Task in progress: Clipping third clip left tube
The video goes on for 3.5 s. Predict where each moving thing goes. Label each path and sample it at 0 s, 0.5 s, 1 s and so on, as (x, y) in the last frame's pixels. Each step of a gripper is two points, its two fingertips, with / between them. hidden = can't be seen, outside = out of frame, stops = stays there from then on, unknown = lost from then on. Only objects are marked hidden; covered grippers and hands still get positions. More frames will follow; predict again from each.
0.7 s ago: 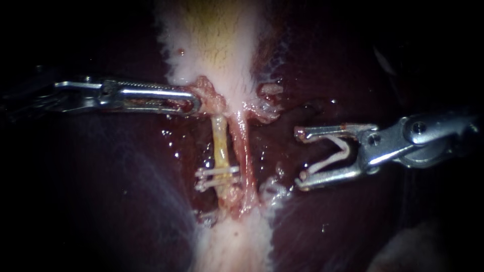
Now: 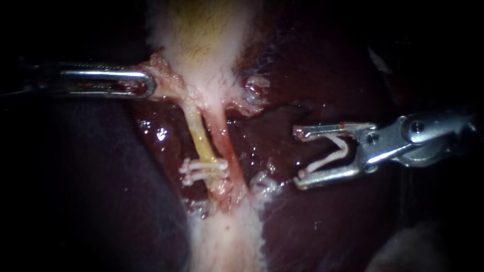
white surgical clip: (326, 153) (275, 155) (238, 152) (222, 141) (207, 131) (196, 125) stops
left gripper: (154, 86)/(150, 77) (159, 91)/(155, 82) (163, 95)/(158, 86) stops
right gripper: (295, 131)/(296, 183) (249, 137)/(242, 182) (216, 136)/(204, 176) (202, 126)/(190, 163) (188, 117)/(176, 153) (174, 110)/(163, 147) (173, 114)/(163, 148) (168, 120)/(162, 139)

